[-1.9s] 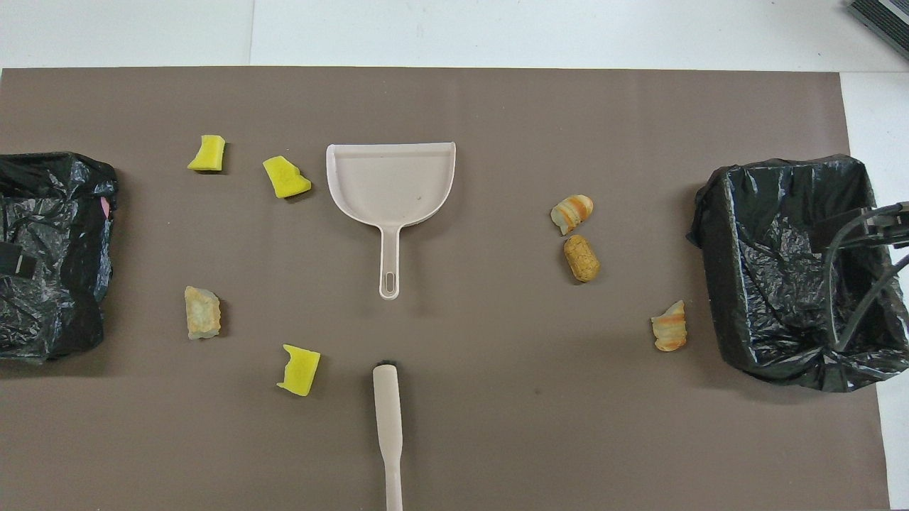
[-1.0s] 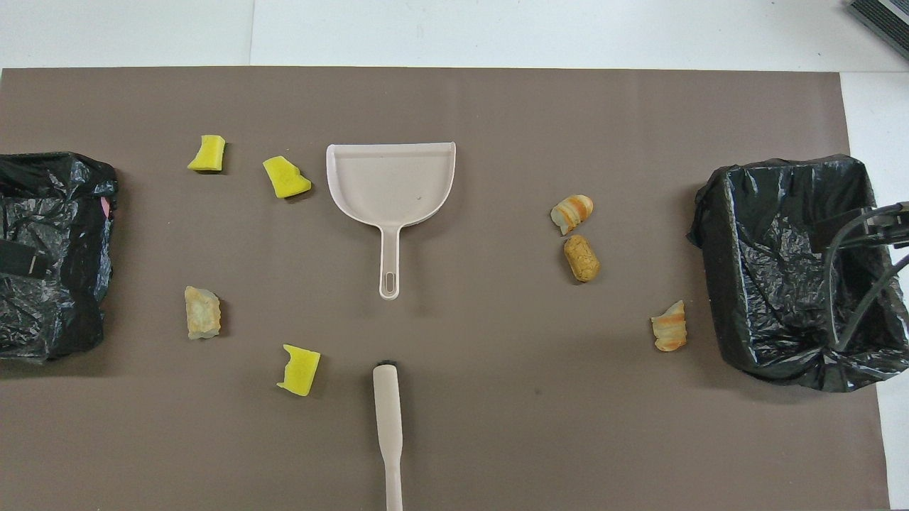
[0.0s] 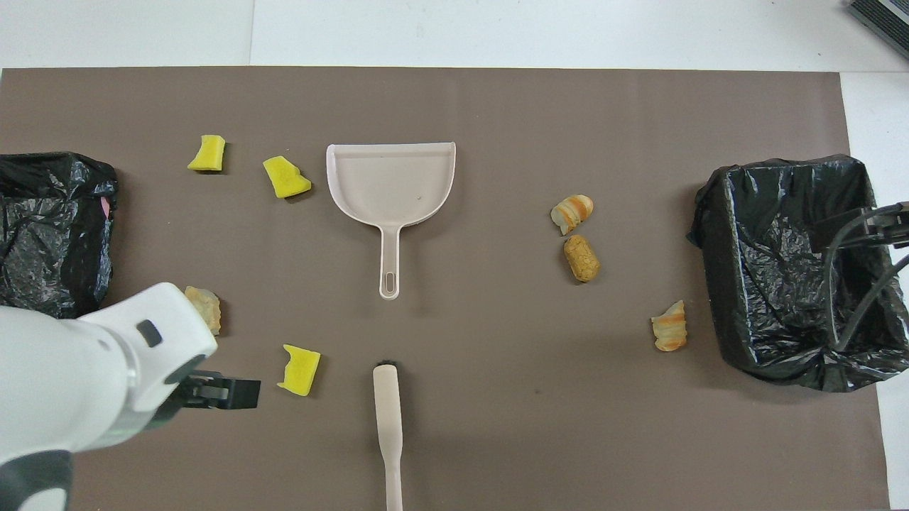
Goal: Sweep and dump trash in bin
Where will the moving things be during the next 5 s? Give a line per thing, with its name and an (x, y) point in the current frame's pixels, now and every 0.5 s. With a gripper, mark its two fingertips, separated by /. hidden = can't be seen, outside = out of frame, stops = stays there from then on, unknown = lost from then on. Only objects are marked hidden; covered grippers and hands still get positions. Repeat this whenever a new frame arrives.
beige hand brush: (389, 440) (389, 440) (389, 440) (389, 440) (384, 442) (336, 408) (265, 366) (169, 342) (160, 368) (199, 381) (201, 348)
pale bread chunk: (202, 312) (202, 312) (202, 312) (202, 312) (202, 312) (202, 312) (202, 312) (202, 312) (204, 313) (243, 321) (261, 310)
robot's left gripper: (239, 386)/(161, 378) (359, 435)/(291, 432) (418, 471)/(360, 474) (429, 487)/(374, 493) (399, 497)/(376, 500) (381, 478)/(365, 481) (296, 402)/(280, 409) (180, 386)/(162, 391) (169, 413)/(152, 417) (198, 429)/(182, 429) (203, 405)/(187, 402)
robot's right gripper: (895, 239)/(818, 243) (895, 239)/(818, 243) (895, 239)/(818, 243) (884, 236)/(807, 242) (779, 231)/(711, 247) (738, 212)/(675, 225) (612, 201)/(552, 207) (480, 237)/(423, 240) (420, 255)/(368, 260) (405, 253)/(377, 256) (408, 249)/(391, 251)

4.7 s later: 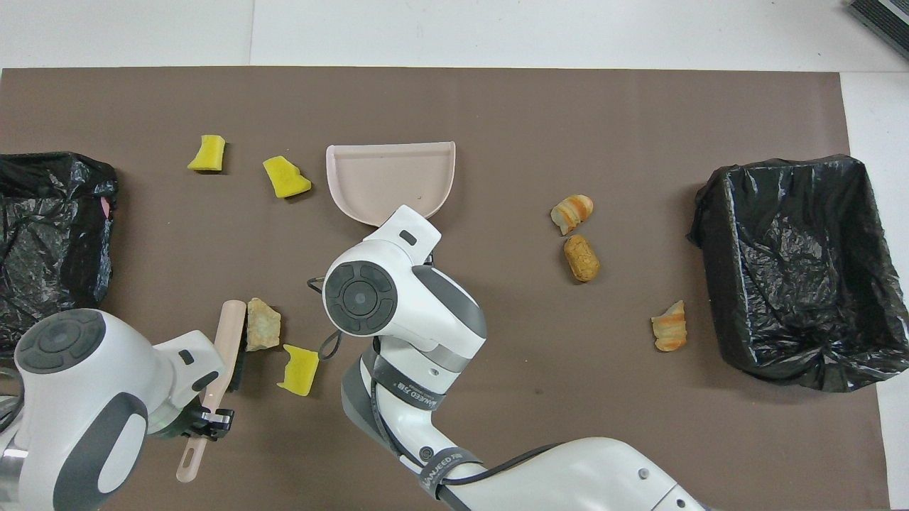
beige dustpan: (391, 202) (412, 186) (450, 205) (479, 233) (478, 272) (467, 273) (462, 273) (454, 279) (440, 302) (433, 326) (435, 326)
beige hand brush: (214, 385) (195, 328) (155, 240) (133, 172) (156, 168) (169, 219) (203, 278) (230, 262) (230, 189) (224, 145) (227, 174)
small yellow sponge piece: (207, 153) (207, 153) (207, 153) (207, 153) (209, 160) (225, 209) (260, 270) (287, 285) (294, 273) stops
pale bread chunk: (261, 325) (261, 302) (262, 304) (262, 305) (261, 304) (261, 304) (267, 315) (279, 311) (286, 297) stops
robot's left gripper: (212, 432)/(196, 431) (181, 379)/(166, 376) (151, 280)/(136, 274) (102, 209)/(87, 200) (127, 206)/(115, 197) (130, 252)/(119, 242) (169, 327)/(158, 317) (197, 316)/(185, 304) (193, 229)/(182, 217) (182, 167)/(173, 154) (190, 182)/(185, 169)
robot's right gripper: (403, 253)/(380, 255) (431, 236)/(414, 240) (507, 215)/(494, 229) (548, 238)/(546, 256) (537, 256)/(538, 275) (527, 256)/(528, 274) (524, 257)/(525, 275) (521, 258)/(522, 275) (503, 278)/(506, 296) (499, 296)/(503, 313) (502, 296)/(506, 313)

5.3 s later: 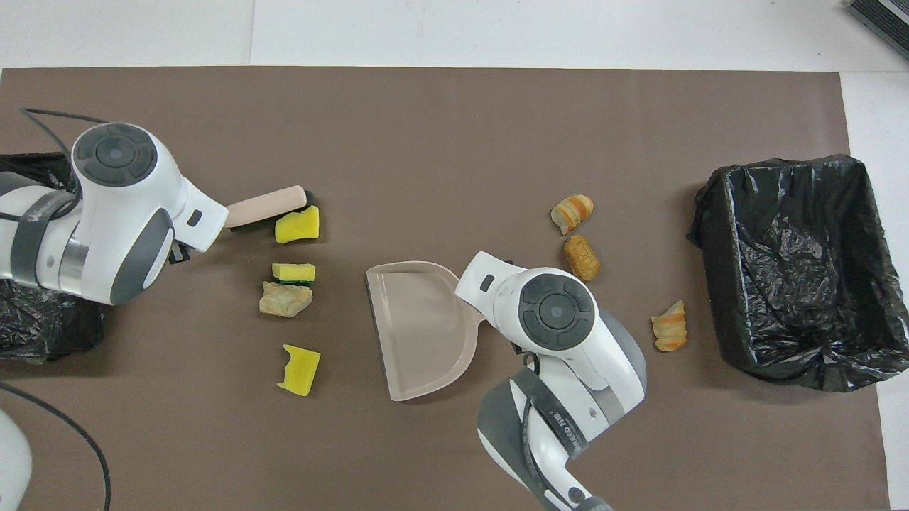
beige dustpan: (436, 326) (443, 325) (454, 332) (466, 335) (456, 334) (453, 338) (453, 338) (453, 338) (467, 318) (477, 313) (480, 312)
beige hand brush: (226, 217) (240, 292) (254, 305) (249, 322) (238, 327) (277, 336) (358, 368) (370, 406) (296, 421) (273, 409) (319, 348)
small yellow sponge piece: (294, 273) (291, 305) (301, 308) (306, 299) (311, 285) (338, 286) (405, 289) (435, 292) (453, 274) (458, 269) (459, 268)
yellow sponge piece: (297, 224) (314, 291) (318, 296) (324, 284) (331, 265) (342, 263) (369, 259) stops
notched yellow sponge piece: (300, 370) (300, 370) (300, 370) (301, 372) (301, 372) (301, 372) hidden hidden hidden (301, 372) (354, 324)
pale bread chunk: (286, 299) (276, 328) (285, 334) (295, 325) (299, 309) (332, 313) (415, 323) (447, 334) (463, 319) (474, 312) (477, 311)
robot's left gripper: (178, 240)/(173, 226) (196, 324)/(189, 310) (227, 349)/(214, 340) (238, 361)/(220, 358) (242, 381)/(225, 383) (276, 369)/(260, 372) (363, 408)/(347, 408) (390, 451)/(373, 451) (317, 458)/(301, 467) (292, 451)/(277, 461) (355, 382)/(342, 391)
robot's right gripper: (503, 296)/(508, 313) (511, 294)/(516, 311) (519, 293)/(524, 309) (542, 308)/(544, 326) (530, 323)/(530, 341) (522, 332)/(522, 350) (522, 332)/(522, 350) (523, 332)/(522, 350) (535, 318)/(534, 336) (548, 300)/(549, 318) (550, 298)/(551, 316)

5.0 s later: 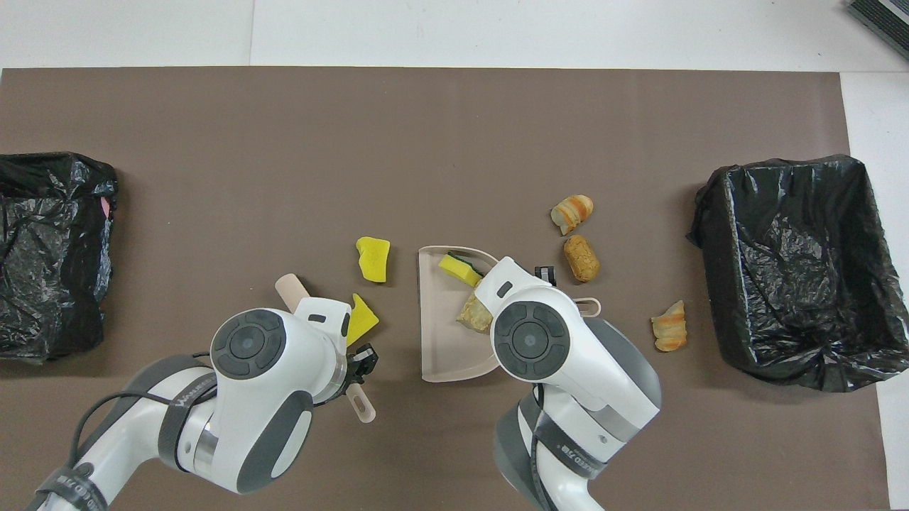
beige dustpan: (480, 312) (472, 312) (472, 312) (472, 312) (472, 312) (474, 305) (477, 291) (511, 260) (611, 221) (732, 213) (838, 240)
beige hand brush: (322, 343) (377, 335) (433, 363) (404, 363) (371, 330) (362, 317) (376, 321) (371, 334) (395, 404) (415, 436) (420, 439)
small yellow sponge piece: (459, 268) (452, 268) (459, 271) (453, 275) (453, 275) (454, 268) (456, 255) (489, 219) (590, 180) (711, 173) (815, 199)
yellow sponge piece: (374, 258) (381, 256) (419, 267) (416, 278) (416, 278) (418, 272) (422, 260) (457, 226) (558, 187) (679, 181) (786, 212)
notched yellow sponge piece: (358, 321) (403, 297) (458, 322) (455, 332) (451, 333) (451, 327) (454, 316) (489, 284) (584, 249) (704, 242) (813, 268)
pale bread chunk: (477, 311) (472, 309) (481, 318) (479, 314) (479, 314) (482, 307) (487, 294) (523, 261) (621, 226) (740, 221) (851, 247)
robot's left gripper: (357, 378)/(345, 387) (406, 374)/(392, 379) (442, 409)/(427, 409) (413, 429)/(396, 427) (393, 400)/(376, 399) (355, 358)/(340, 357) (375, 367)/(360, 364) (375, 381)/(359, 380) (397, 469)/(381, 469) (431, 502)/(414, 504) (432, 498)/(417, 500)
robot's right gripper: (550, 298)/(551, 316) (542, 296)/(544, 313) (542, 296)/(544, 313) (542, 296)/(544, 313) (542, 296)/(544, 313) (541, 286)/(542, 304) (547, 273)/(549, 291) (593, 235)/(595, 254) (696, 200)/(697, 220) (826, 201)/(826, 221) outside

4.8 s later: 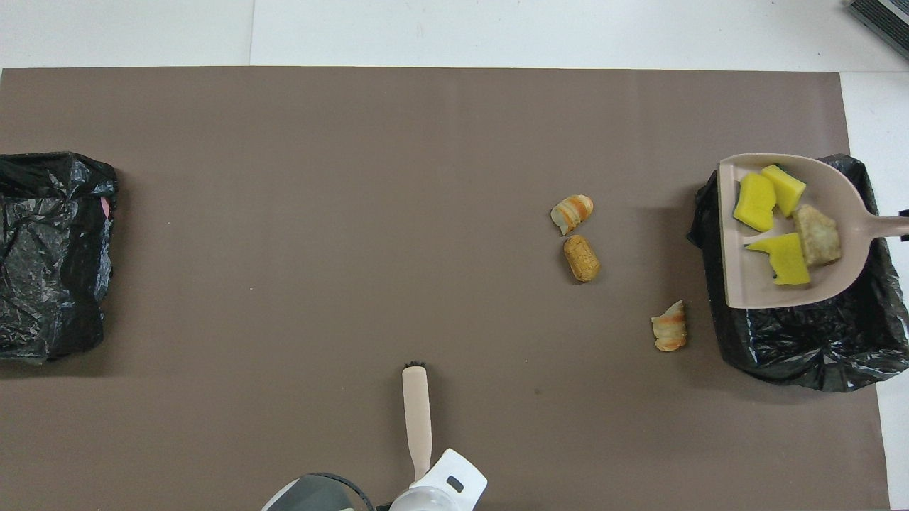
beige dustpan: (808, 229) (872, 255) (896, 268) (899, 268) (906, 269) (814, 269) (720, 235) (626, 206) (519, 206) (441, 210) (408, 205)
small yellow sponge piece: (783, 189) (849, 213) (858, 227) (829, 231) (812, 246) hidden (811, 248) hidden (812, 248) stops
yellow sponge piece: (754, 200) (821, 229) (828, 243) (791, 244) (784, 243) hidden (784, 243) hidden (784, 243) stops
notched yellow sponge piece: (781, 258) (842, 282) (838, 294) (793, 295) (788, 295) hidden (788, 295) hidden (788, 295) stops
pale bread chunk: (817, 236) (881, 263) (859, 273) (770, 265) (760, 262) hidden (761, 261) hidden (761, 261) stops
robot's left gripper: (433, 501)/(418, 503) (440, 494)/(414, 497) (411, 419)/(354, 420) (297, 327)/(228, 321) (126, 295)/(43, 280) (101, 272)/(13, 257) (90, 270)/(2, 255) stops
robot's right gripper: outside outside outside outside outside outside (815, 266)/(805, 286) (696, 275)/(677, 285) (541, 289)/(521, 294) (430, 282)/(411, 284) (424, 265)/(398, 267)

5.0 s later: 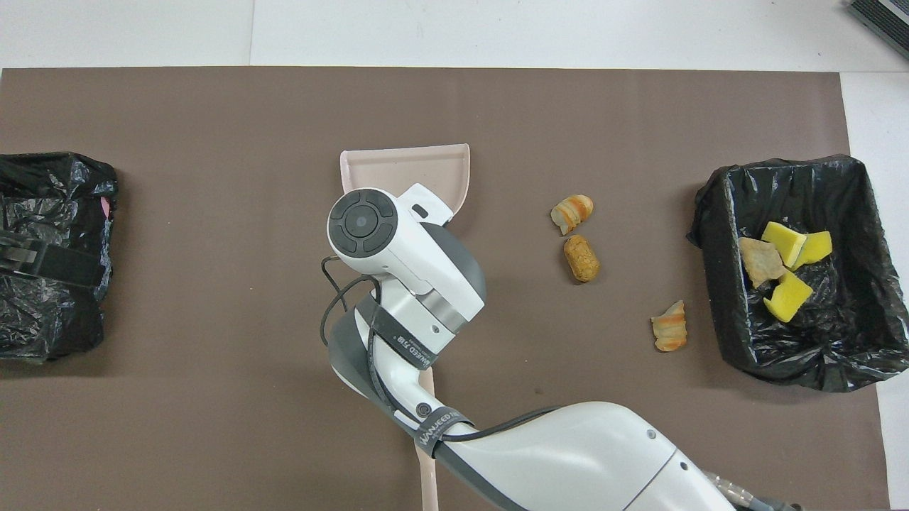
beige dustpan: (406, 204) (406, 206) (406, 206) (406, 206) (406, 206) (406, 206) (406, 206) (399, 205) (389, 200) stops
beige hand brush: (425, 439) (425, 439) (425, 439) (425, 439) (425, 439) (431, 439) (442, 440) (519, 402) (626, 378) (658, 372) (625, 350)
striped croissant piece: (669, 328) (669, 328) (669, 328) (669, 328) (669, 328) (669, 328) (669, 328) (669, 328) (669, 328) (665, 326) (615, 309)
robot's left gripper: (92, 274)/(5, 257) (96, 276)/(10, 260) (107, 267)/(21, 250) (276, 255)/(206, 240) (382, 270)/(322, 265) (433, 268)/(380, 271) (436, 257)/(385, 261) (406, 266)/(388, 267) (356, 270)/(352, 268) (363, 278)/(351, 273) (378, 273)/(352, 263)
robot's right gripper: (424, 263)/(396, 265) (444, 260)/(387, 262) (453, 347)/(393, 347) (452, 441)/(394, 441) (453, 481)/(403, 477) (442, 488)/(410, 486) (443, 491)/(428, 490) (515, 450)/(499, 447) (620, 408)/(604, 402) (671, 408)/(655, 402) (629, 389)/(614, 386)

